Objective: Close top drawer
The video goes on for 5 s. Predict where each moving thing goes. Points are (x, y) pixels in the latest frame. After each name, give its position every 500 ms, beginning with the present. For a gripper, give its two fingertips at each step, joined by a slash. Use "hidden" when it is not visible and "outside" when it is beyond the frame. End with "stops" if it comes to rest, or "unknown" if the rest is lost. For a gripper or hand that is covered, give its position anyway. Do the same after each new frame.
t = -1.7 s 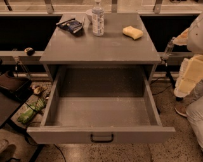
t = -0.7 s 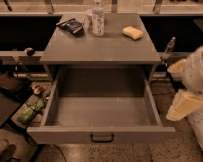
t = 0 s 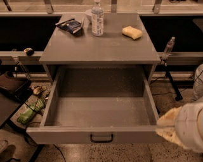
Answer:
grey drawer with black handle: (101, 104) (101, 104) (101, 104) (101, 104) (101, 104) (101, 104) (101, 103) (101, 100) (101, 97) (101, 94) (101, 90)
white robot gripper with yellow fingers: (157, 123)/(156, 131) (145, 149)/(144, 154) outside outside (142, 157)/(142, 161) (141, 150)/(140, 155) (139, 142)/(138, 149) (133, 134)/(132, 140) (130, 129)/(129, 133) (126, 121)/(126, 125) (124, 115)/(124, 119)

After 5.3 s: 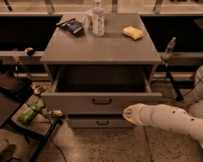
grey drawer with black handle: (101, 86) (101, 84) (101, 82) (101, 79) (101, 79) stops
white robot gripper with yellow fingers: (124, 112)/(123, 115) (120, 104)/(119, 107) (118, 97)/(117, 100) (117, 94)/(116, 97) (117, 93)/(116, 96) (117, 93)/(116, 96) (117, 90)/(116, 103) (117, 88)/(116, 105) (117, 87)/(117, 107) (118, 93)/(117, 102) (126, 106)/(126, 109)

